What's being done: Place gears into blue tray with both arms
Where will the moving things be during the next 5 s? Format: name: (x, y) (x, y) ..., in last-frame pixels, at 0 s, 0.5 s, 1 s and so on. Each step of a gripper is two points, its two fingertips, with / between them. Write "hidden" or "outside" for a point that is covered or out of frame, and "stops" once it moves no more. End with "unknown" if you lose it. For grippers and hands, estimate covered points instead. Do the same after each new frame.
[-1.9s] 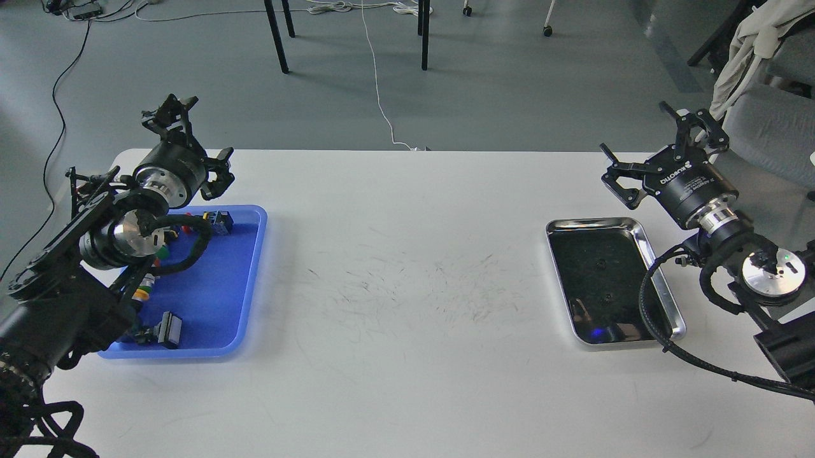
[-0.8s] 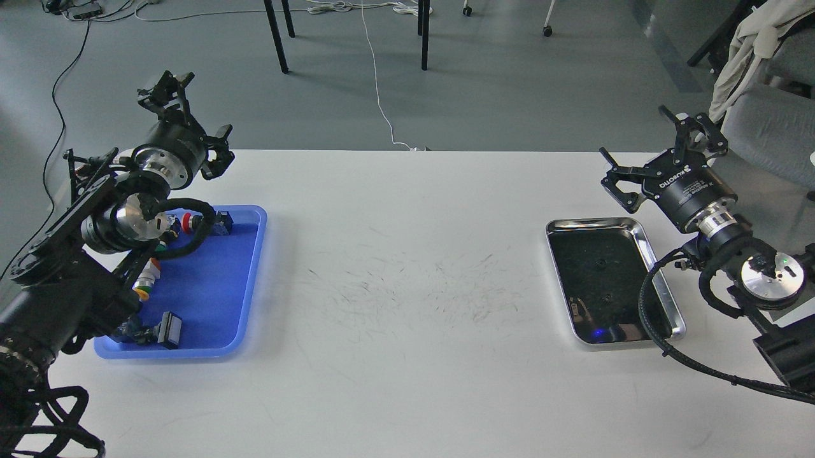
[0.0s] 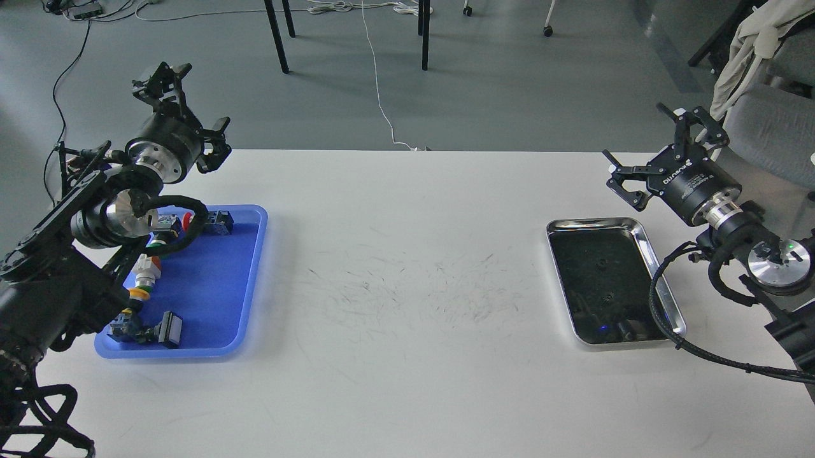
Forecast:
small black gear: (595, 261) (595, 261) (595, 261) (595, 261) (595, 261) (595, 261) (591, 259) (590, 257) (524, 206) (390, 207) (390, 254)
robot's left gripper: (185, 69)/(223, 117) (177, 60)/(215, 109) (174, 48)/(213, 99) (172, 48)/(211, 99) (162, 47)/(202, 97) (161, 48)/(201, 98) (160, 46)/(200, 97) (159, 47)/(199, 98) (159, 46)/(199, 97) (152, 43)/(193, 94) (144, 44)/(186, 95)
robot's right gripper: (657, 106)/(608, 149) (675, 72)/(642, 133) (581, 181)/(618, 214) (577, 227)/(627, 231) (571, 248)/(619, 248) (576, 259)/(621, 259) (585, 262)/(614, 261) (606, 263)/(607, 263) (534, 197)/(535, 197) (401, 220)/(402, 220) (394, 261)/(395, 262)

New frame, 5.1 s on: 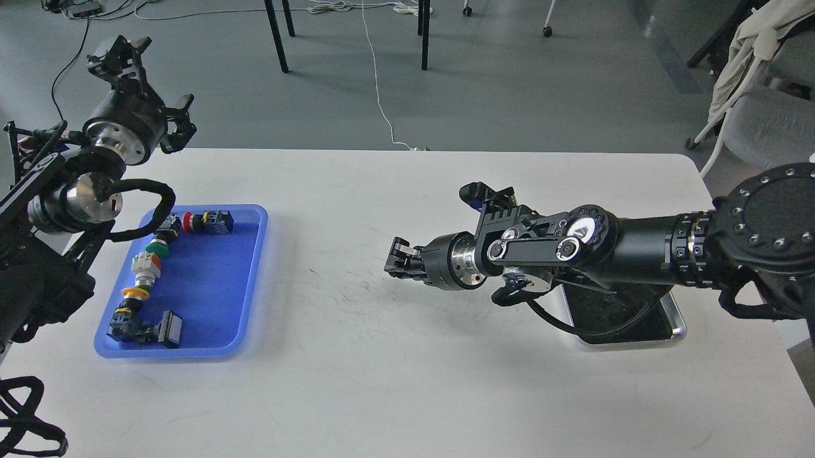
small black gear: (390, 265) (391, 284) (392, 303) (392, 305) (392, 305) (392, 305) (392, 305) (392, 305) (392, 305) (391, 305) (267, 242)
robot's left gripper: (143, 43)/(185, 94) (142, 41)/(184, 92) (139, 38)/(182, 90) (138, 38)/(181, 89) (156, 47)/(196, 98) (277, 141)/(272, 185) (410, 279)/(373, 262) (423, 307)/(389, 277) (411, 315)/(392, 299) (402, 306)/(398, 303) (273, 238)/(269, 235)
robot's right gripper: (393, 268)/(395, 269) (381, 284)/(395, 291) (371, 272)/(405, 291) (325, 203)/(369, 227) (601, 25)/(597, 86) (758, 105)/(696, 145) (711, 166)/(653, 193) (695, 173)/(641, 203) stops

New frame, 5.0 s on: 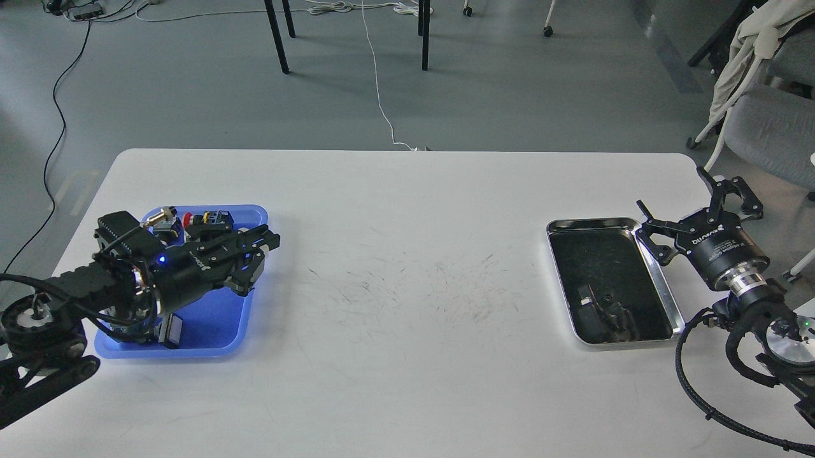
small black gear: (273, 239) (224, 268) (208, 279) (190, 287) stops
robot's left gripper: (280, 236)/(276, 233) (208, 285)/(204, 282) (216, 282)/(201, 273) (227, 253)/(192, 235) (226, 100)/(209, 129) (231, 63)/(261, 112) (230, 73)/(260, 122) stops
robot's right gripper: (697, 169)/(642, 200) (693, 169)/(638, 199) (691, 169)/(636, 199) (689, 165)/(634, 196) (700, 115)/(642, 156) (636, 61)/(625, 127) (613, 267)/(660, 271) (601, 282)/(646, 282) (597, 294)/(634, 293) (595, 299)/(617, 297) (607, 293)/(608, 293)

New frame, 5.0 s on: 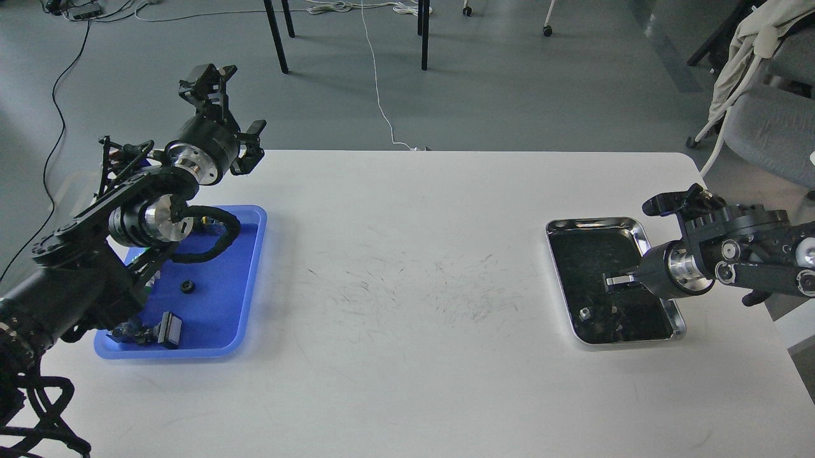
small black gear: (609, 284) (476, 245) (389, 234) (384, 262) (382, 273) (388, 282) (388, 282) (388, 282) (388, 282) (377, 273) (311, 222)
robot's left gripper: (229, 72)/(258, 120) (230, 72)/(259, 121) (229, 72)/(258, 120) (225, 70)/(255, 119) (229, 71)/(258, 120) (228, 72)/(257, 121) (341, 109)/(338, 158) (431, 296)/(396, 265) (411, 303)/(384, 272) (395, 287)/(393, 284) (303, 218)/(300, 216)
robot's right gripper: (607, 287)/(608, 287) (442, 187)/(443, 188) (391, 233)/(392, 234) (385, 261)/(387, 264) (378, 241)/(406, 272) (428, 95)/(438, 142) (778, 84)/(717, 126) (714, 165)/(661, 199) (706, 164)/(654, 198) (693, 170)/(644, 206) (686, 163)/(639, 201)

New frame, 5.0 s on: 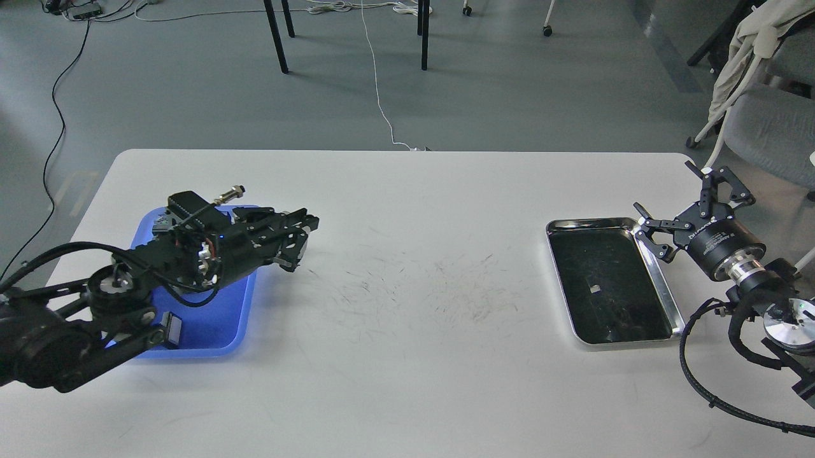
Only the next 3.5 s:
small black gear: (309, 220) (222, 252) (219, 258) (213, 265) (206, 268) stops
robot's left gripper: (296, 218)/(293, 216) (224, 252)/(220, 250) (222, 260)/(215, 257) (218, 266)/(206, 261) (223, 256)/(182, 244) (167, 53)/(172, 100) (197, 83)/(230, 129) unknown
robot's right gripper: (686, 163)/(639, 200) (691, 157)/(644, 196) (691, 156)/(644, 195) (697, 151)/(650, 190) (699, 139)/(650, 179) (690, 70)/(636, 116) (672, 98)/(623, 140) unknown

